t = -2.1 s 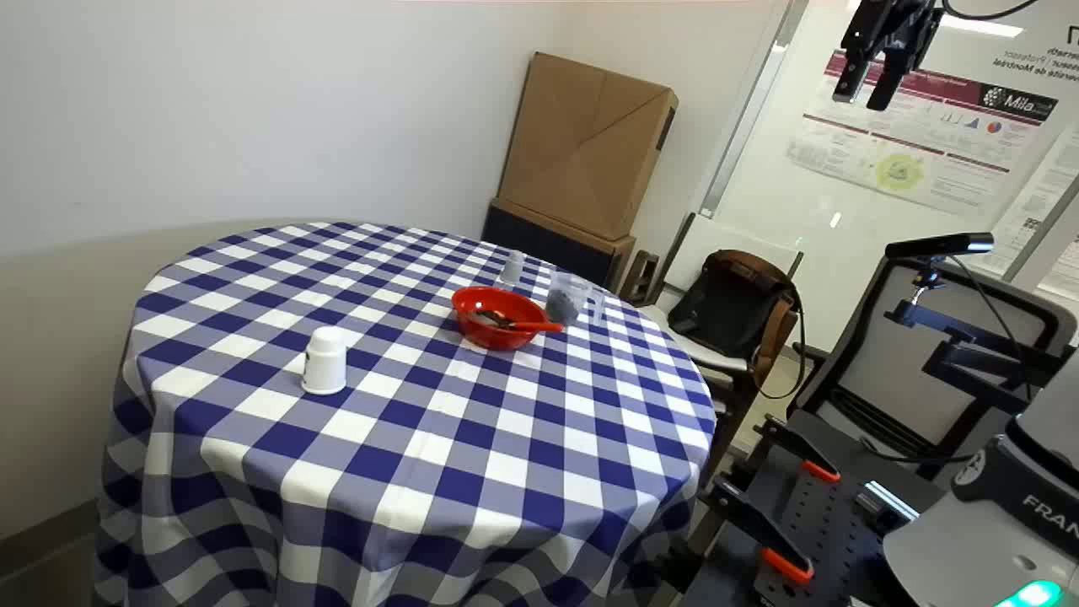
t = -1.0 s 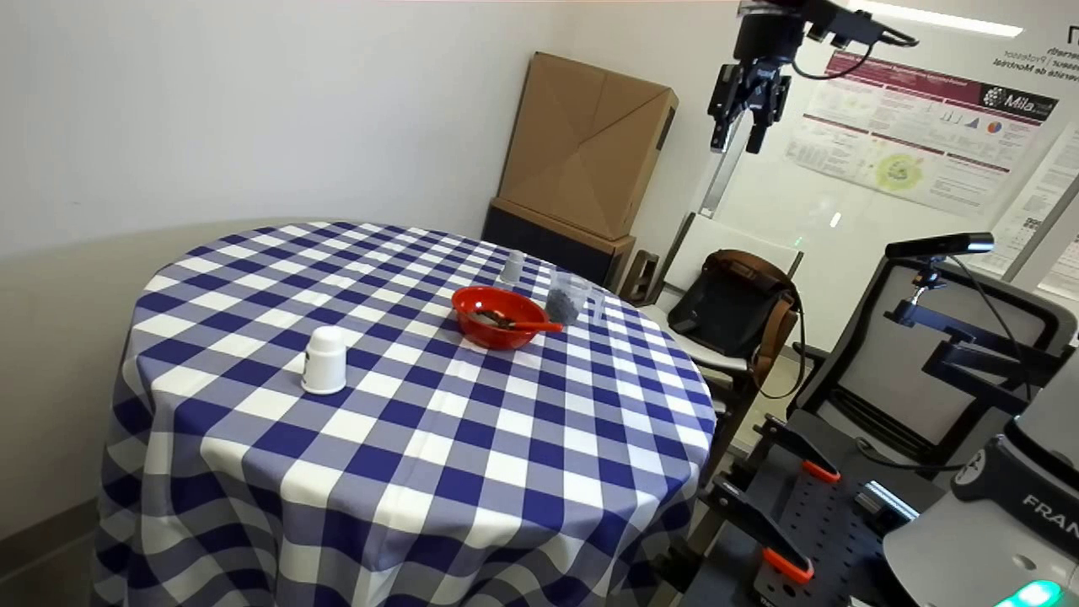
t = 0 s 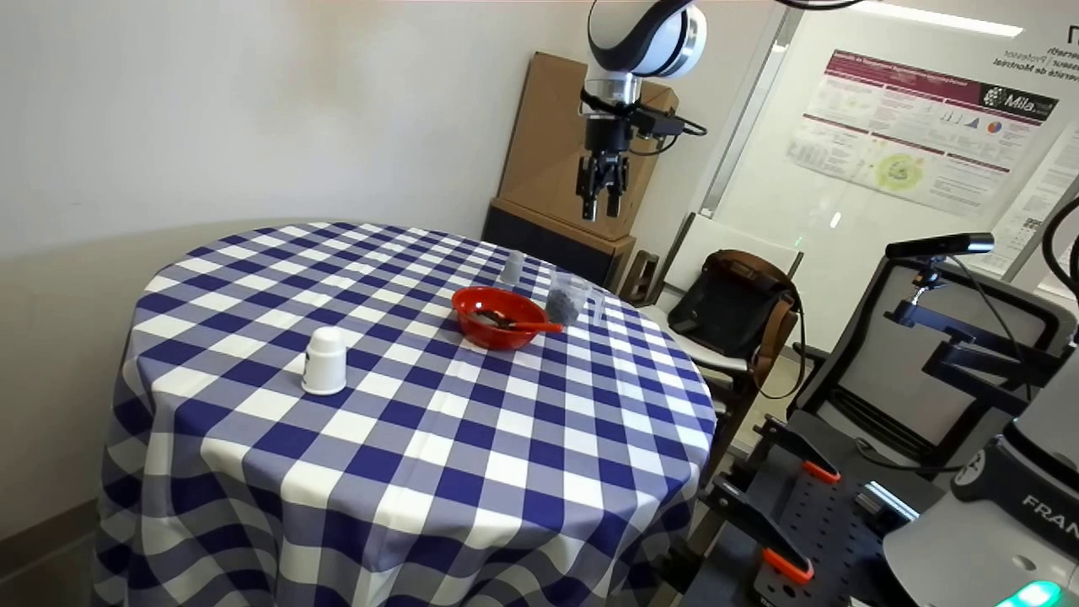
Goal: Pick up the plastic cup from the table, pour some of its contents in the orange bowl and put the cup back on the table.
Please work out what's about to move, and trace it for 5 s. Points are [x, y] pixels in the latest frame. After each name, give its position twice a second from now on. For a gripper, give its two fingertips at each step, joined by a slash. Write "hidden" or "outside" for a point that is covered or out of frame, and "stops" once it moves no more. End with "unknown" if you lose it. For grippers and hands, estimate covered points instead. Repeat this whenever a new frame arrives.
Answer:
clear plastic measuring cup: [568, 298] [568, 298] [568, 298] [568, 298] [568, 298] [569, 297] [570, 297] [562, 290] [555, 278] [545, 264] [540, 253]
gripper: [613, 215]/[591, 222] [603, 246]/[582, 254] [606, 263]/[586, 272] [609, 277]/[589, 287] [613, 285]/[595, 295] [608, 292]/[601, 297] [606, 293]/[602, 297] [600, 286]/[595, 290] [593, 270]/[589, 274] [582, 252]/[579, 258] [579, 241]/[577, 247]

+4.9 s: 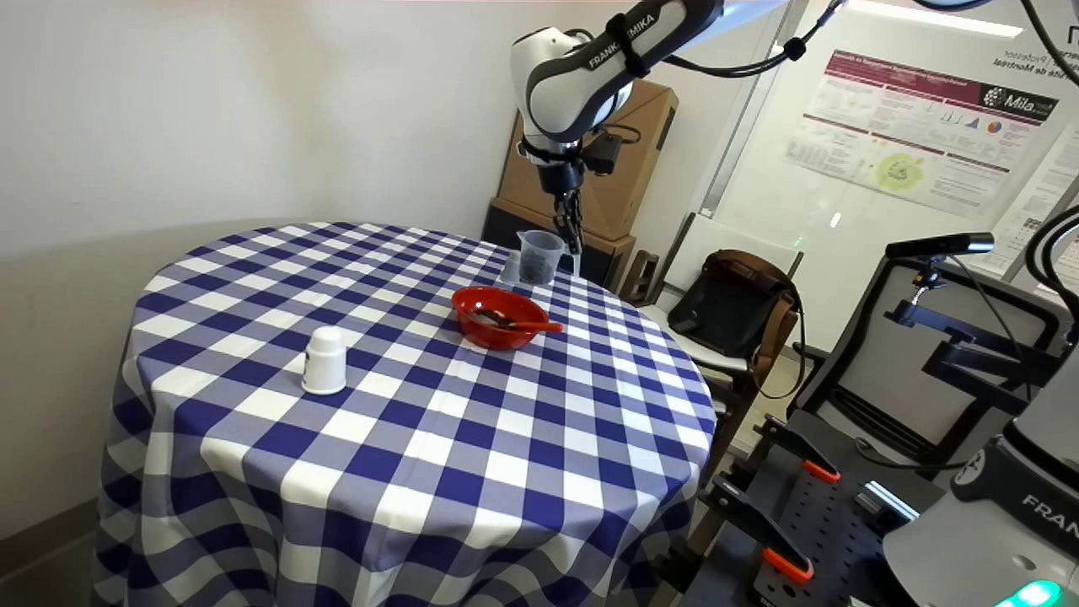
clear plastic measuring cup: [541, 256] [538, 244] [538, 241] [529, 237] [522, 232] [525, 227] [530, 227] [530, 229] [529, 231] hidden hidden
gripper: [579, 245]/[577, 252] [574, 229]/[573, 237] [574, 223]/[574, 232] [564, 215]/[566, 224] [556, 210]/[558, 221] [558, 199]/[562, 210] [563, 200]/[567, 212] [559, 196]/[565, 209] [556, 199]/[563, 211] [548, 193]/[556, 206] [543, 187]/[551, 199]

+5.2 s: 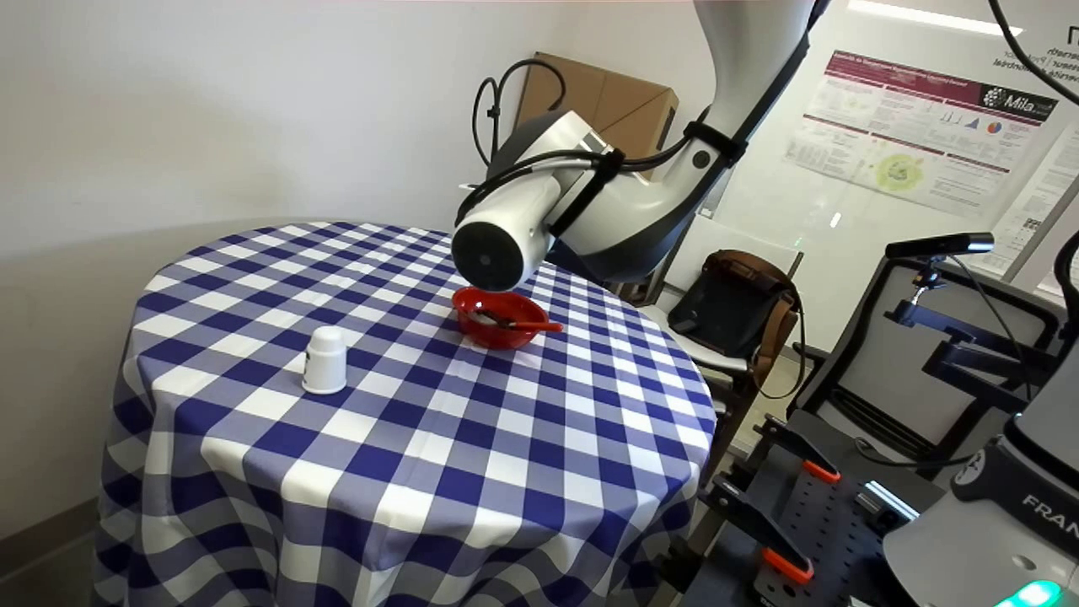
gripper: [542, 186]/[551, 198] [537, 178]/[546, 190] [531, 171]/[541, 183] [529, 170]/[539, 181] [529, 167]/[539, 177] [531, 166]/[540, 175] [530, 163]/[540, 173] [532, 163]/[541, 172] [535, 163]/[544, 172] stops

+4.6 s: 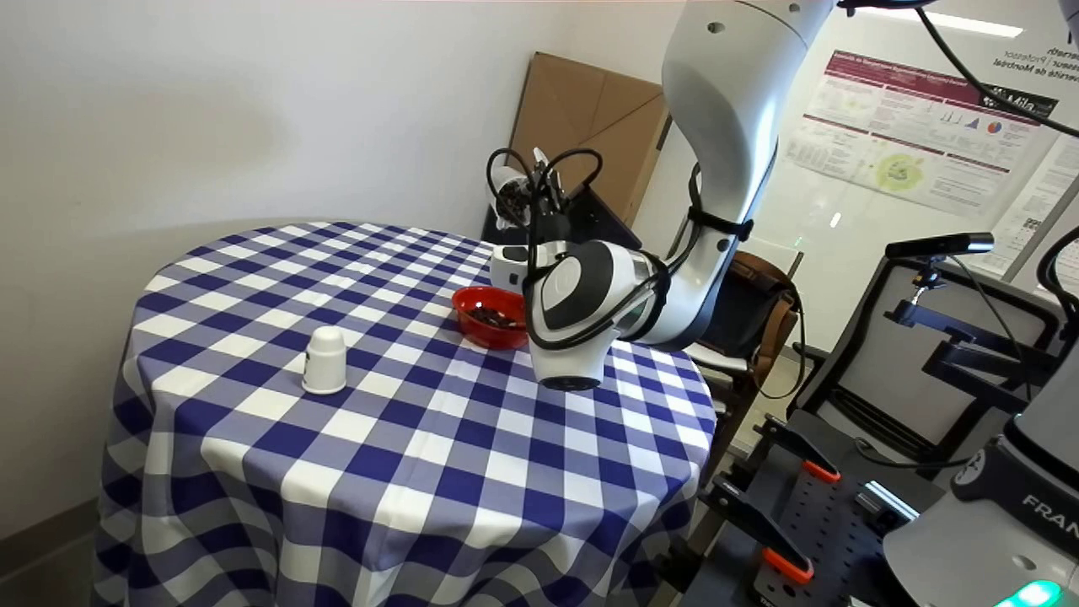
clear plastic measuring cup: [516, 196] hidden hidden hidden [556, 238] [565, 249] [575, 257] [571, 265] [559, 271] [557, 283] [560, 295]
gripper: [537, 162]/[546, 171] [545, 160]/[554, 171] [550, 157]/[558, 170] [564, 169]/[570, 181] [583, 195]/[587, 209] [599, 226]/[599, 239] [610, 240]/[606, 251] [609, 253]/[601, 261] [588, 262]/[579, 266] [592, 279]/[583, 282] [593, 292]/[584, 295]

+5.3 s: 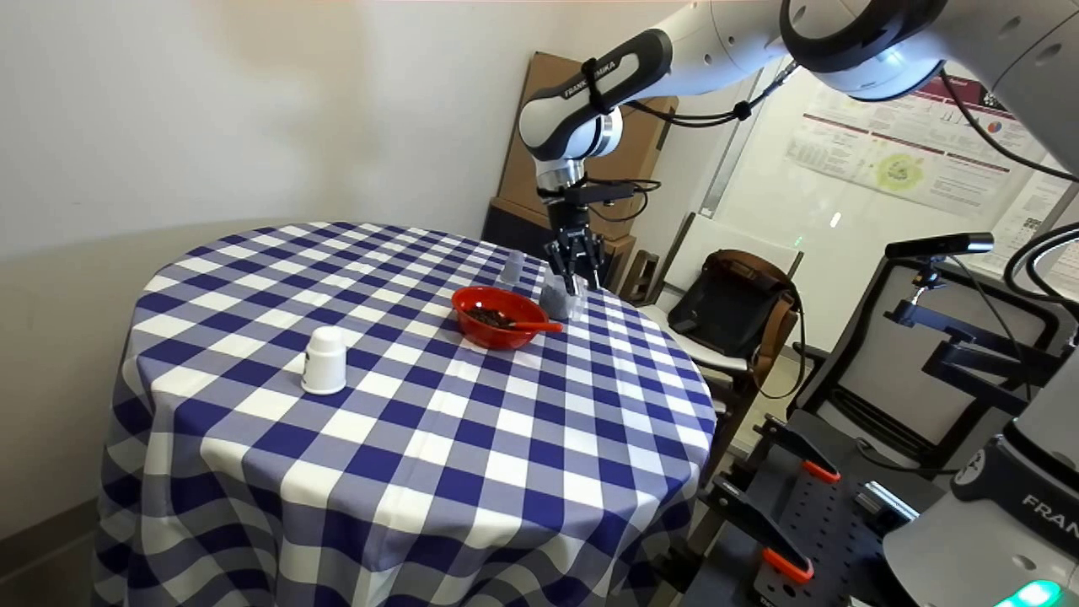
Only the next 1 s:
gripper: [596, 289]/[578, 295] [598, 265]/[565, 275] [592, 217]/[556, 219]

